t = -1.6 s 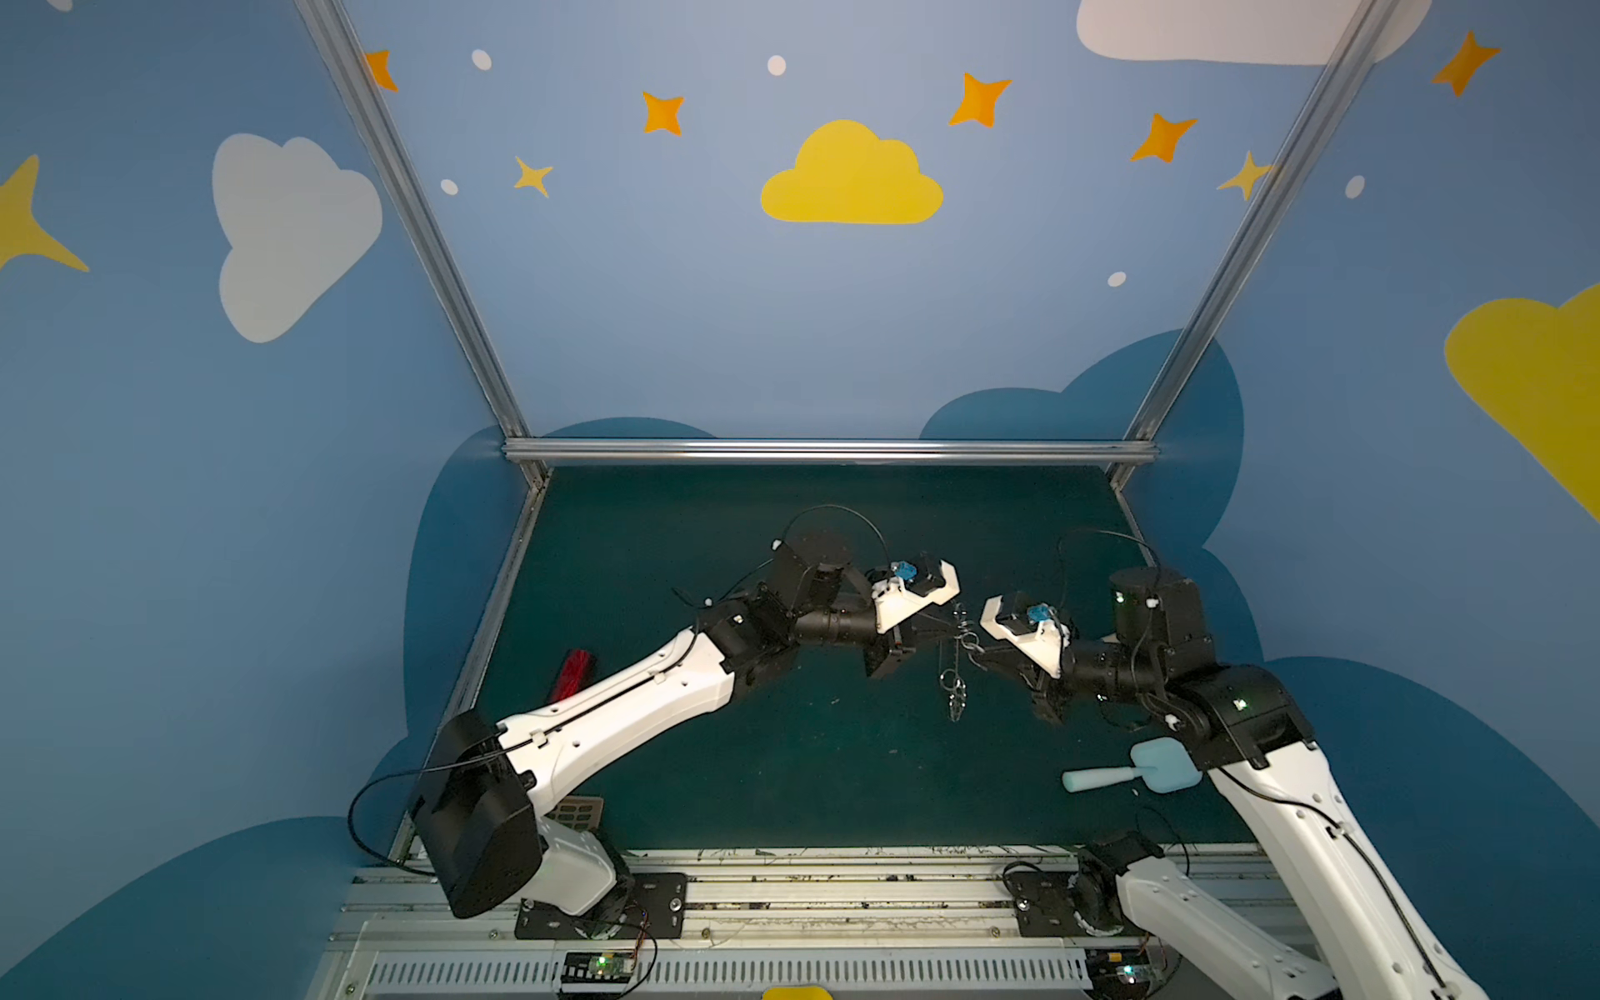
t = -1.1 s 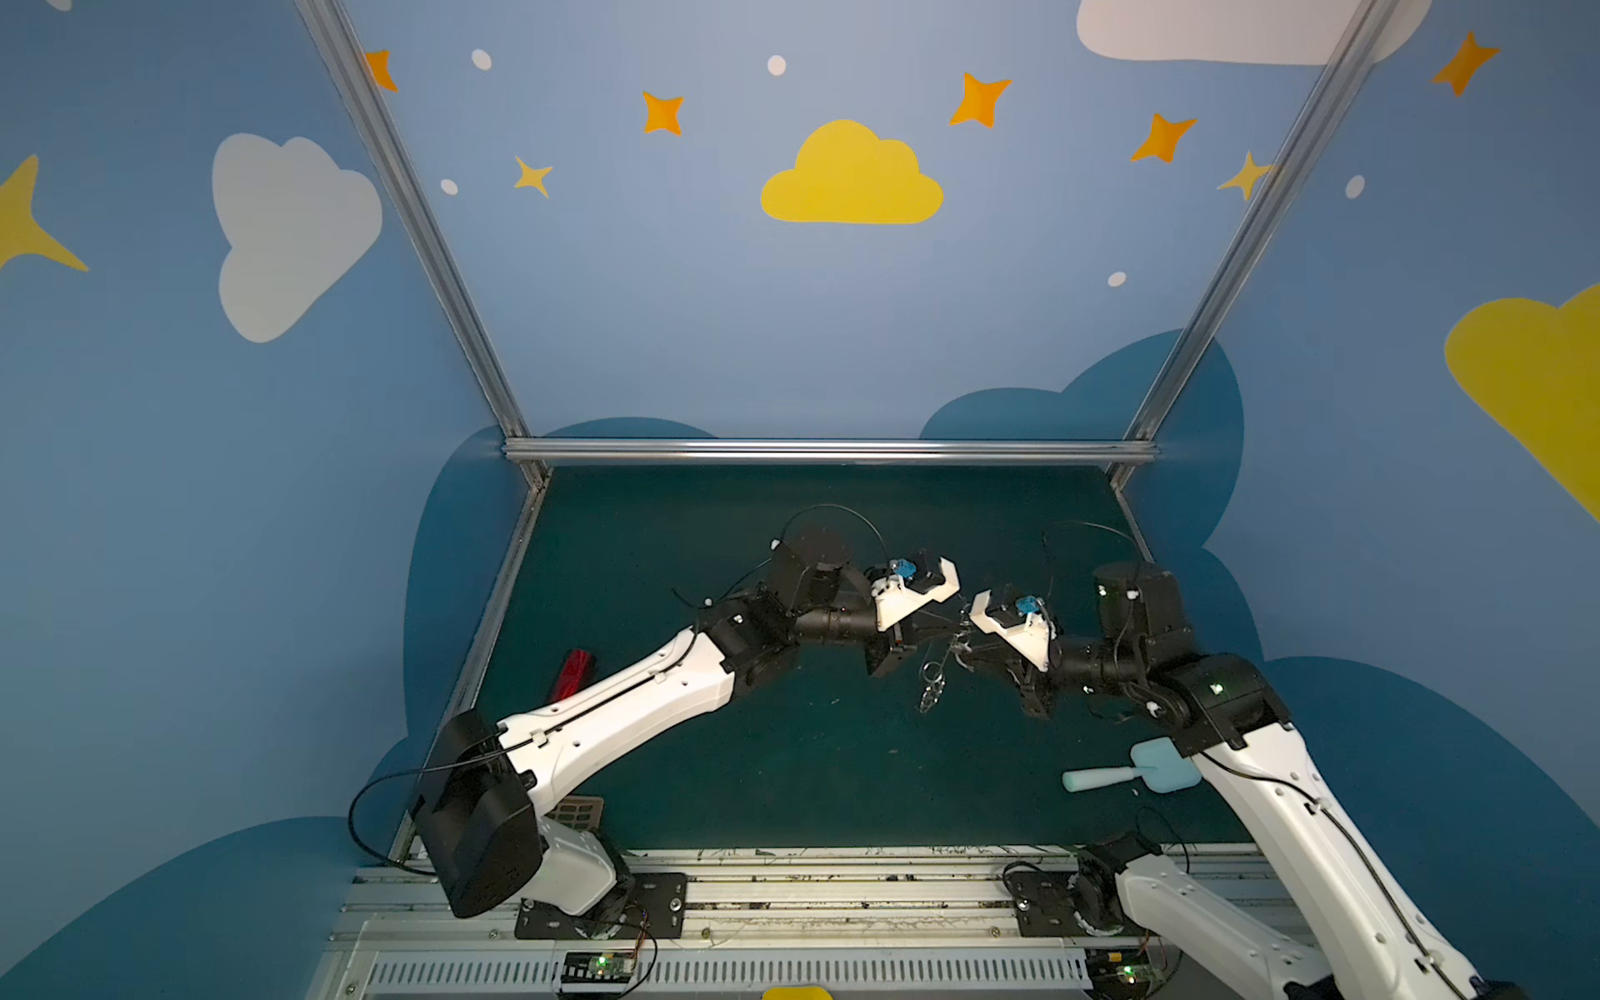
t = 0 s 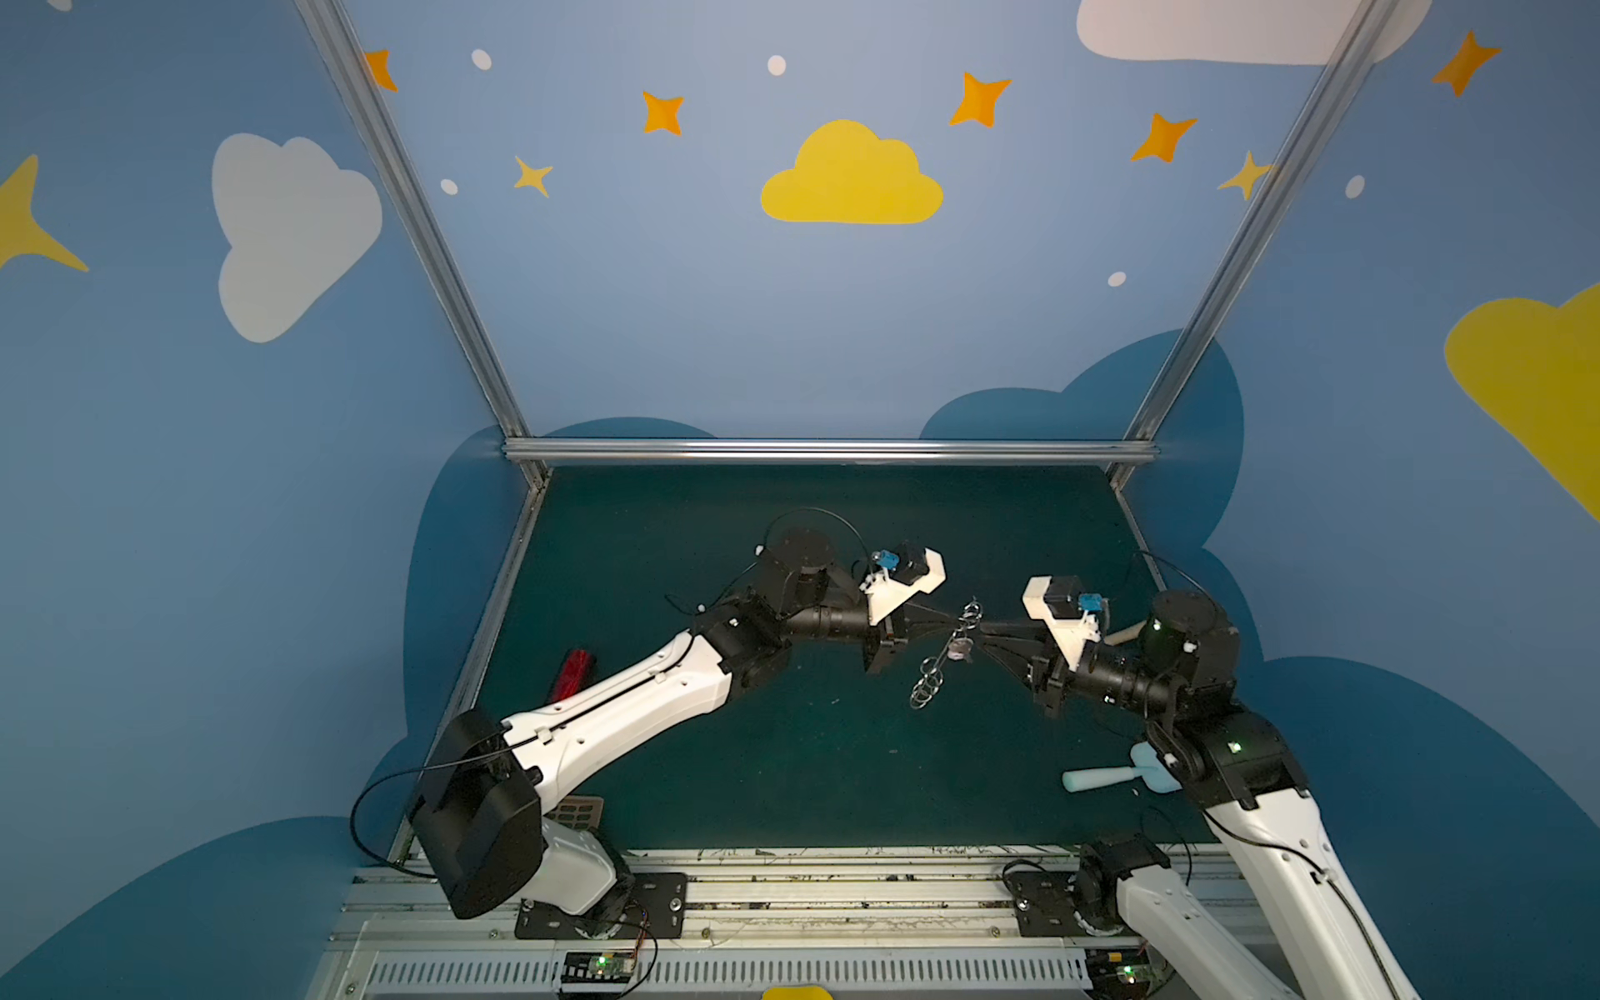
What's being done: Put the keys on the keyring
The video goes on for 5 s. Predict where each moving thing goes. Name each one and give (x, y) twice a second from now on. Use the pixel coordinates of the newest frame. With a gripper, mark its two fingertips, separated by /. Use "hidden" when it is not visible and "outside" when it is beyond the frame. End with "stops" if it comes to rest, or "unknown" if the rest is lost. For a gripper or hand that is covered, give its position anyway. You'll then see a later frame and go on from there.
grey metal key holder with rings and key: (945, 652) (965, 662) (957, 655) (957, 648) (965, 650) (955, 650) (950, 654) (958, 669) (960, 684) (951, 691) (942, 688)
left gripper: (965, 618)/(963, 625) (965, 620)/(965, 627) (971, 615)/(970, 623) (975, 612)/(972, 620) (972, 610)/(972, 618) (977, 610)/(975, 618) (979, 615)/(977, 622) (964, 626)/(962, 638) (958, 640)/(957, 651) (959, 655)/(959, 663) (957, 659)/(957, 667)
right gripper: (970, 625)/(970, 637) (968, 615)/(968, 627) (977, 621)/(977, 632) (984, 624)/(982, 636) (977, 618)/(977, 627) (973, 623)/(973, 633) (971, 629)/(971, 639) (971, 638)/(971, 646) (970, 649)/(970, 657) stops

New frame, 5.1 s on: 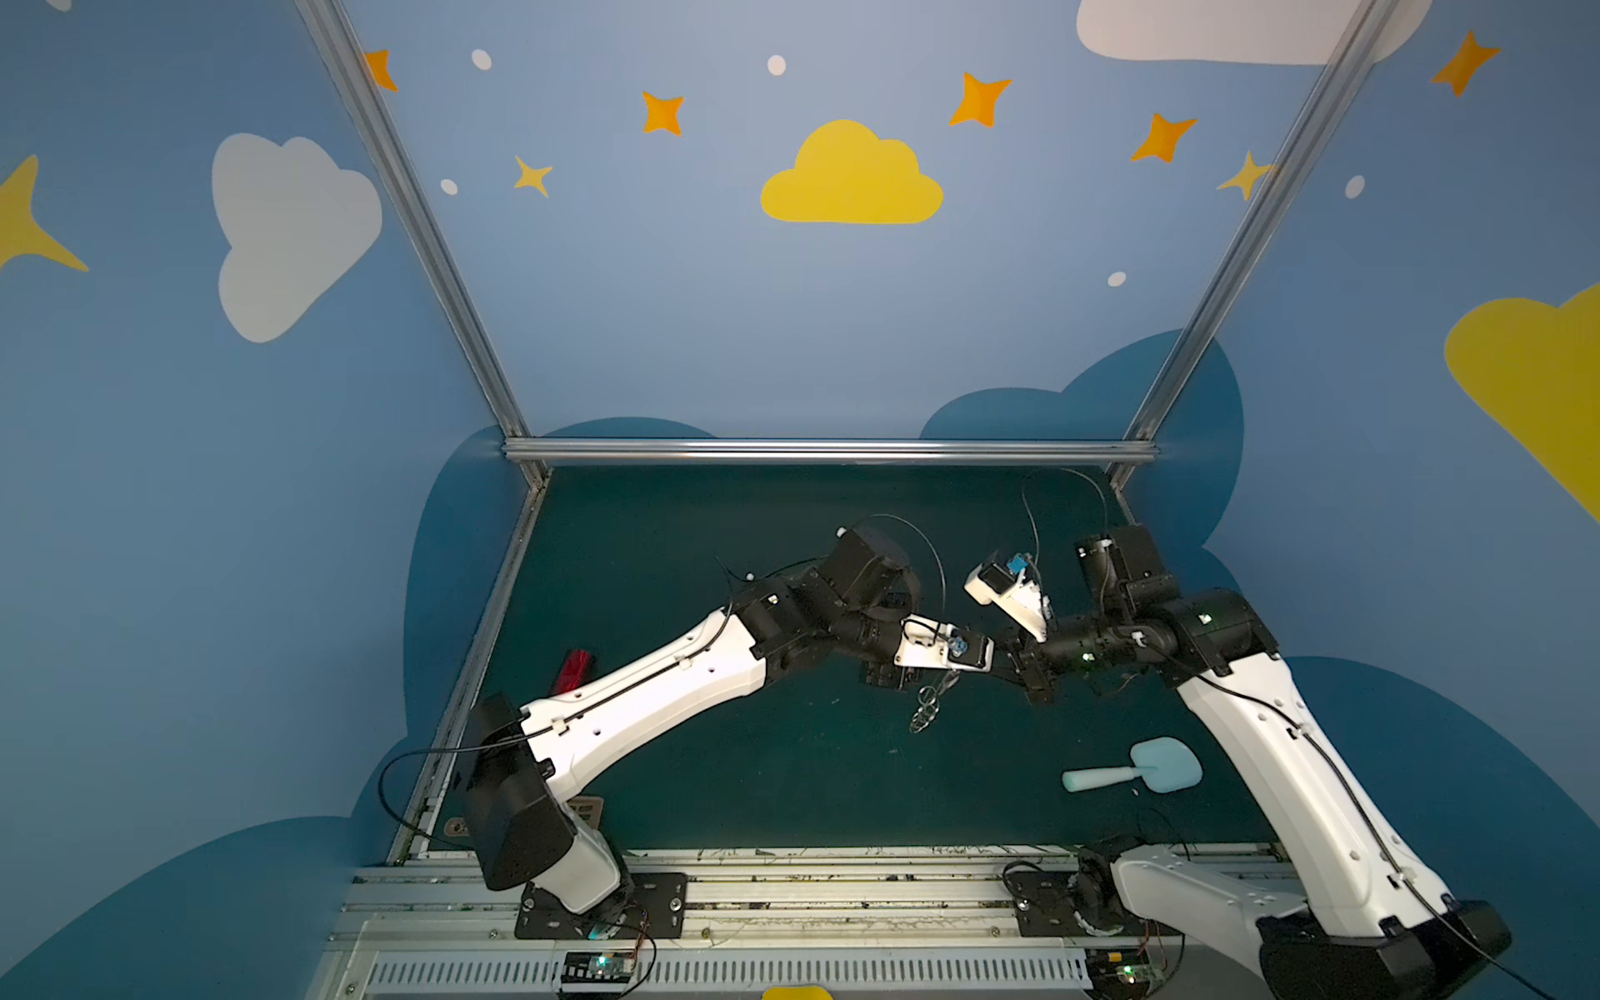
grey metal key holder with rings and key: (940, 687) (944, 698) (950, 699) (950, 732) (965, 717) (965, 717) (965, 717) (965, 717) (958, 719) (943, 722) (943, 722)
left gripper: (957, 660)/(957, 667) (961, 664)/(961, 671) (966, 663)/(966, 671) (955, 675)/(948, 685) (923, 660)/(915, 672) (940, 667)/(932, 677) (940, 665)/(932, 675) (945, 692)/(937, 700) (931, 703)/(924, 711) (917, 700)/(912, 707) (943, 706)/(935, 716)
right gripper: (975, 657)/(975, 665) (975, 661)/(975, 669) (977, 661)/(977, 668) (983, 655)/(983, 670) (985, 657)/(988, 667) (983, 655)/(988, 662) (970, 670)/(975, 677) (963, 700)/(990, 720) (961, 701)/(984, 722) (957, 710)/(965, 722) (966, 697)/(975, 714)

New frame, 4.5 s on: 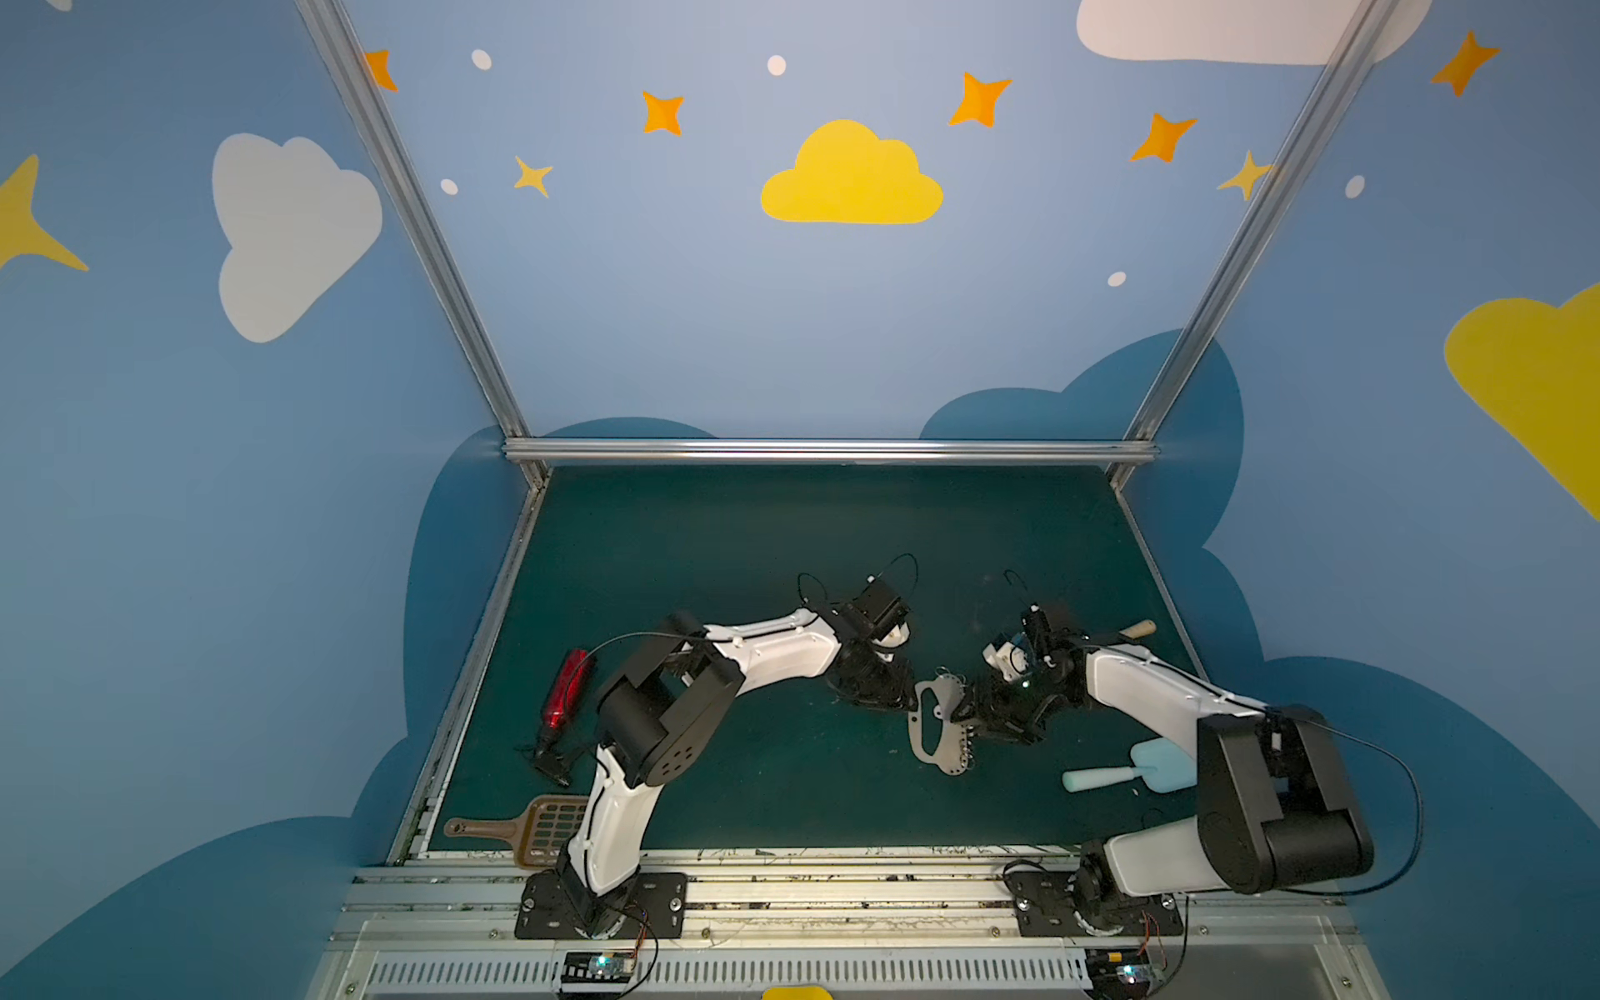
left gripper: (917, 700)/(912, 707) (943, 706)/(935, 716) (939, 714)/(932, 722) (933, 719)/(926, 727) (931, 720)/(924, 727) (931, 715)/(921, 723) (947, 703)/(928, 715) (960, 700)/(935, 712) (964, 706)/(940, 715) stops
right gripper: (957, 710)/(965, 722) (966, 697)/(975, 714) (964, 697)/(970, 707) (963, 699)/(968, 707) (963, 696)/(968, 704) (971, 690)/(976, 698) (999, 675)/(1009, 690) (1045, 667)/(1057, 687) (1057, 670)/(1070, 689) stops

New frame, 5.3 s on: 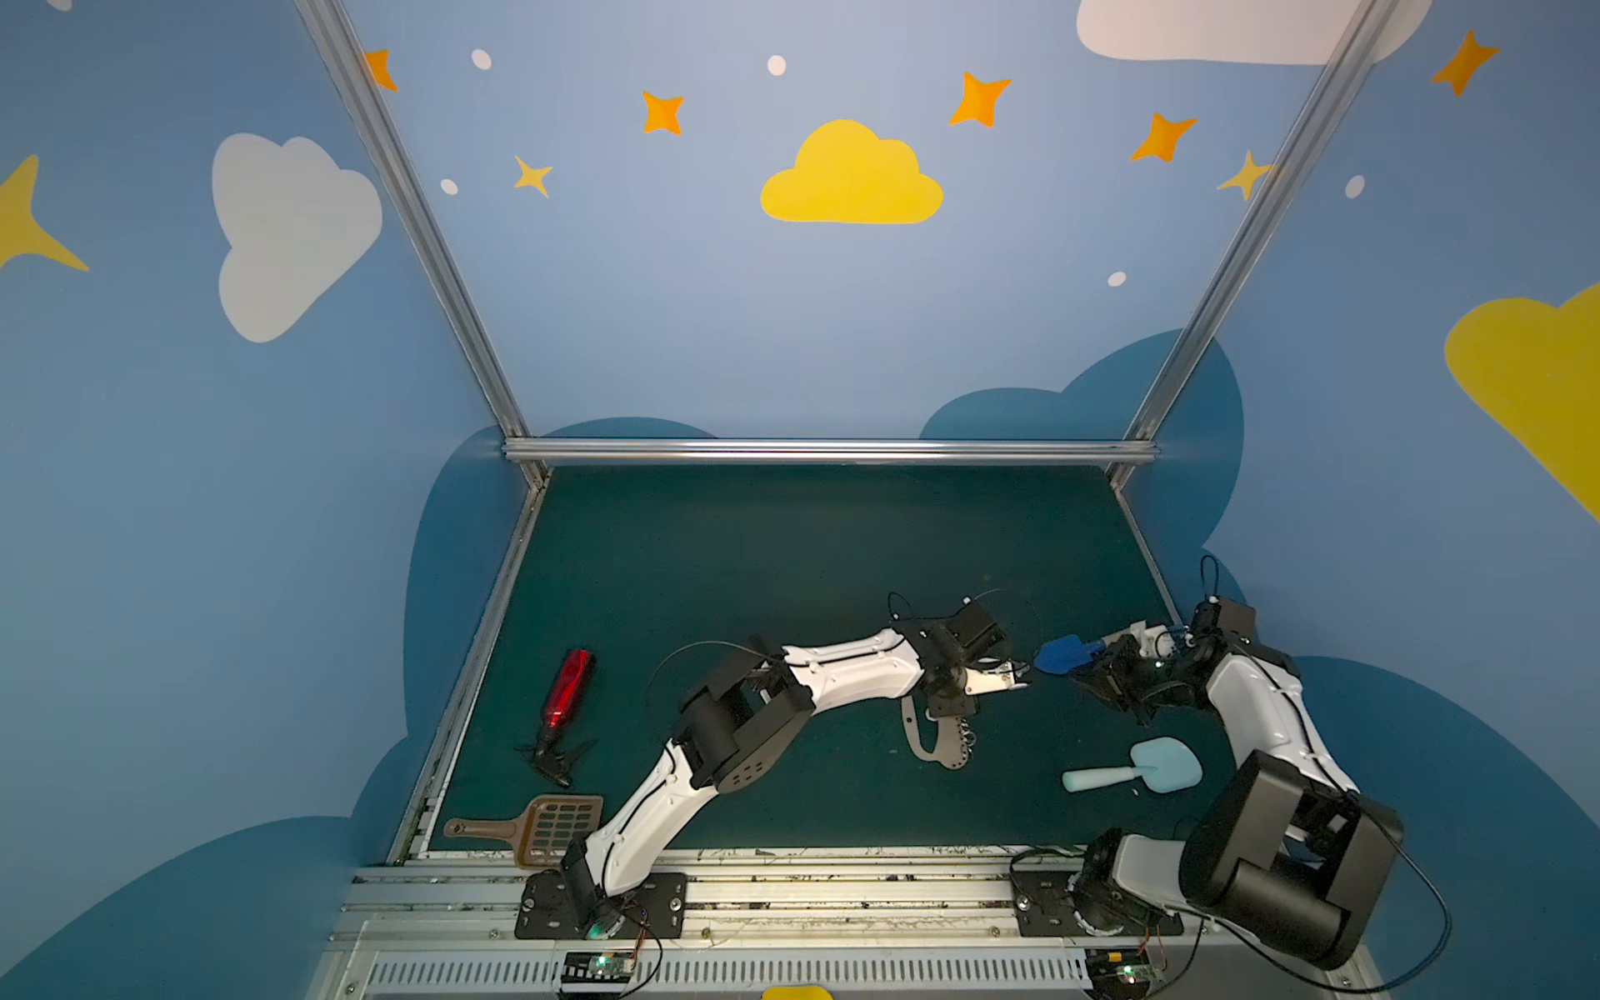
grey metal key holder with rings and key: (937, 720) (970, 697) (964, 686) (957, 675) (957, 667) (957, 666) (954, 667) (960, 672) (952, 672) (936, 664) (933, 652)
left gripper: (965, 712)/(952, 717) (952, 677)/(945, 685) (954, 652)/(949, 660) (955, 627)/(952, 635) (957, 613)/(956, 620) (959, 610)/(959, 618) (963, 612)/(963, 620) (964, 618)/(962, 625) (964, 612)/(961, 621) (957, 607)/(955, 623) (944, 607)/(943, 624)
right gripper: (1070, 672)/(1083, 690) (1045, 655)/(1057, 670) (1002, 649)/(1011, 665) (960, 642)/(965, 660) (943, 657)/(947, 671) (962, 630)/(963, 647) (977, 612)/(975, 630) (960, 619)/(958, 637) (954, 619)/(954, 631) (947, 615)/(949, 626) (944, 605)/(947, 615)

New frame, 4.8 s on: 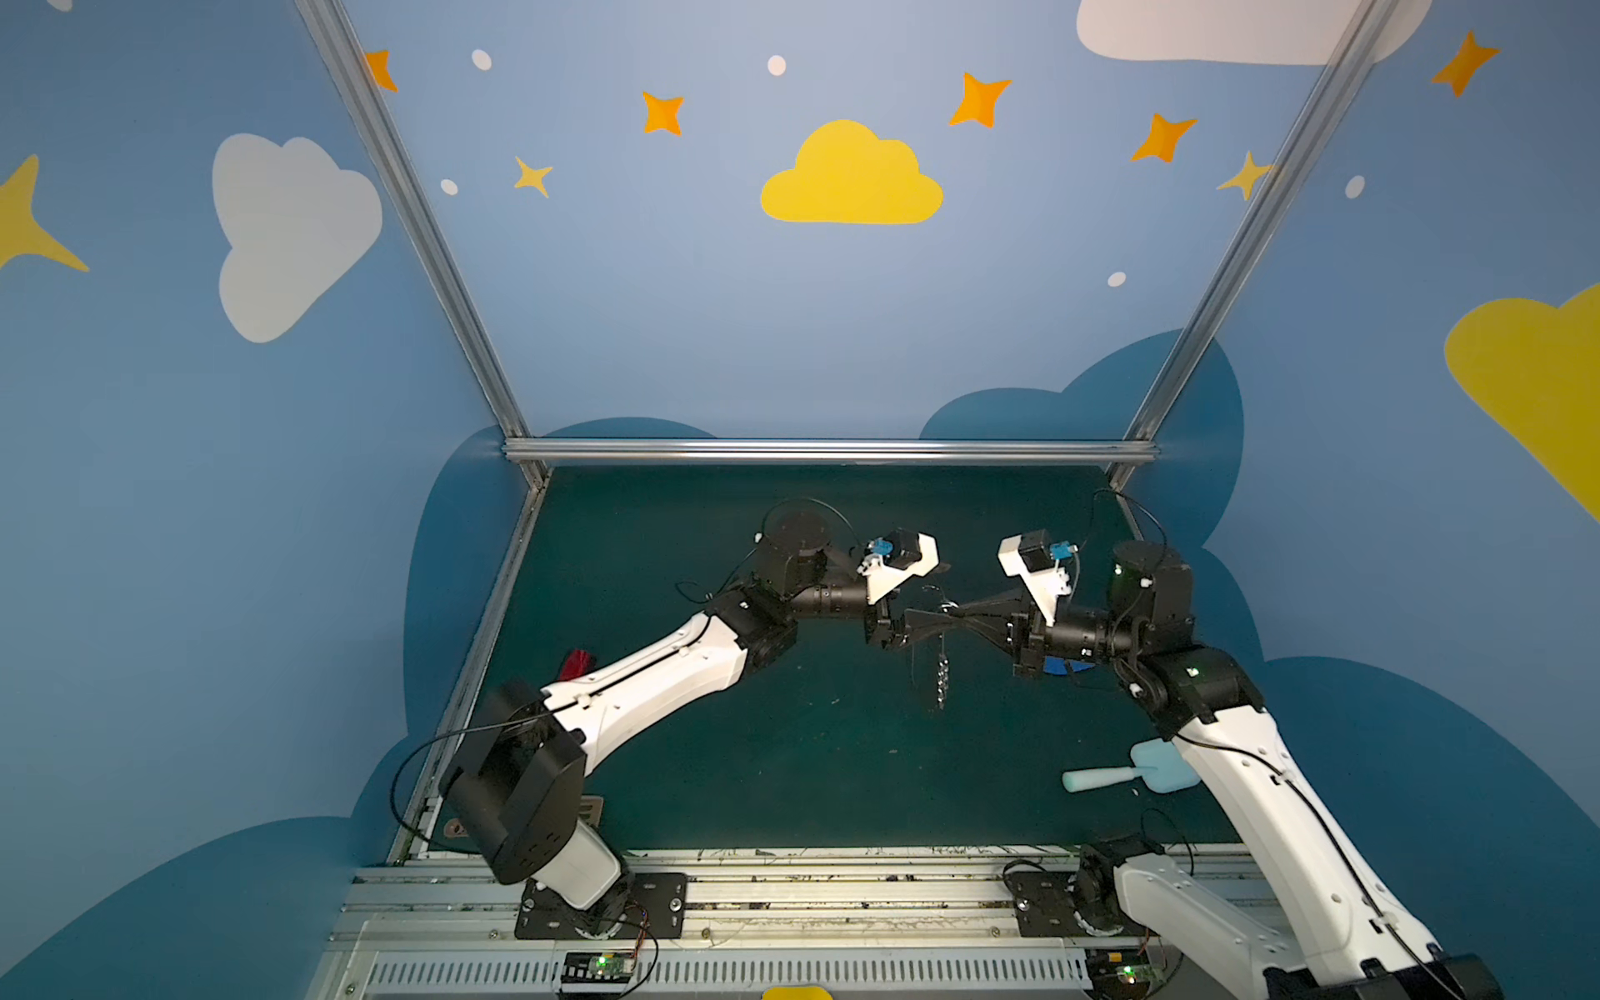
right gripper: (940, 607)/(945, 618) (950, 602)/(950, 612) (948, 618)/(950, 625) (948, 620)/(949, 627) (948, 622)/(948, 630) (948, 621)/(948, 628) (948, 620)/(948, 627) (955, 618)/(955, 626) (960, 620)/(960, 627) stops

